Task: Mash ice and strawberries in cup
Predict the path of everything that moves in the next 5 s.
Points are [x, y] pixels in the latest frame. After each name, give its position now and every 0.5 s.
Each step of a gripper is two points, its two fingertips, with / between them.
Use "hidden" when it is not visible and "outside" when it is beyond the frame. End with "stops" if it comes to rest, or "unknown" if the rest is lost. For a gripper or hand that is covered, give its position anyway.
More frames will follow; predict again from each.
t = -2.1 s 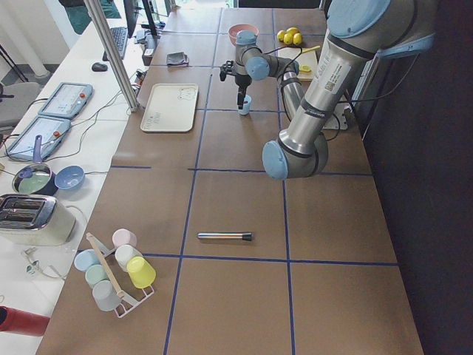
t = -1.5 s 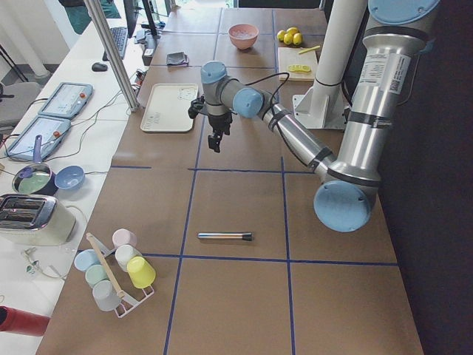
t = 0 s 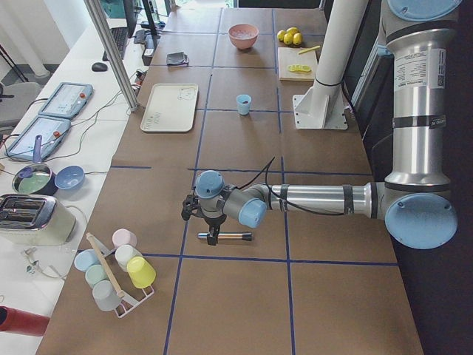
steel muddler with black tip: [225, 236] [225, 236] [225, 236] [225, 236] [223, 233] [206, 180] [189, 120] [203, 98] [217, 76] [229, 63] [238, 70]
robot's left gripper: [215, 241]/[221, 219] [207, 246]/[213, 225] [208, 248]/[213, 229] [211, 246]/[215, 229] [212, 239]/[214, 231] [197, 195]/[200, 189] [191, 129]/[196, 125] [202, 89]/[207, 87] [212, 62]/[218, 60] [228, 51]/[234, 51] [237, 61]/[242, 60]

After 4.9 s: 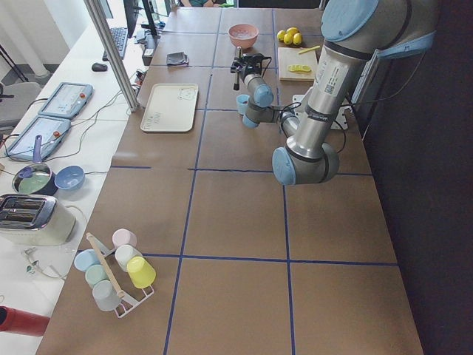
steel muddler with black tip: [237, 69] [241, 76] [245, 83] [247, 85] [246, 81] [246, 76] [247, 66] [246, 78] [244, 90] [237, 107] [226, 129]
robot's left gripper: [236, 59]/[241, 59] [242, 68]/[247, 67] [246, 75]/[251, 74] [247, 76]/[252, 76] [245, 73]/[250, 73] [244, 67]/[249, 66] [245, 56]/[250, 55] [244, 62]/[249, 61] [239, 78]/[243, 78] [233, 95]/[237, 95] [219, 109]/[225, 109]

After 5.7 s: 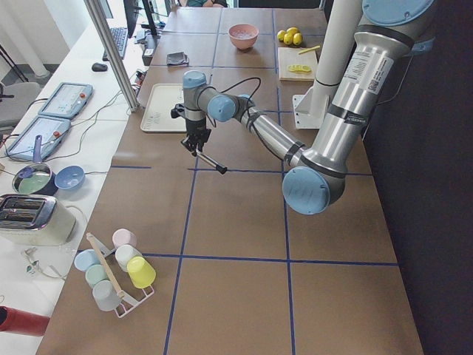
steel muddler with black tip: [209, 160] [205, 204] [209, 231] [218, 244] [224, 241] [231, 237] stops
robot's left gripper: [195, 156]/[200, 153] [189, 208]/[192, 202] [199, 240]/[200, 233] [206, 253]/[206, 246] [216, 247]/[216, 240] [220, 241]/[221, 234] [221, 240]/[223, 231] [217, 237]/[222, 217] [213, 236]/[219, 214] [210, 255]/[218, 229] [215, 267]/[222, 239]

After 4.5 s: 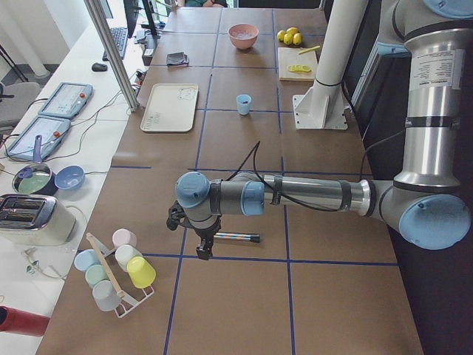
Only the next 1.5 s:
robot's left gripper: [210, 254]/[218, 229] [215, 267]/[222, 239] [216, 270]/[223, 241] [220, 277]/[226, 248]

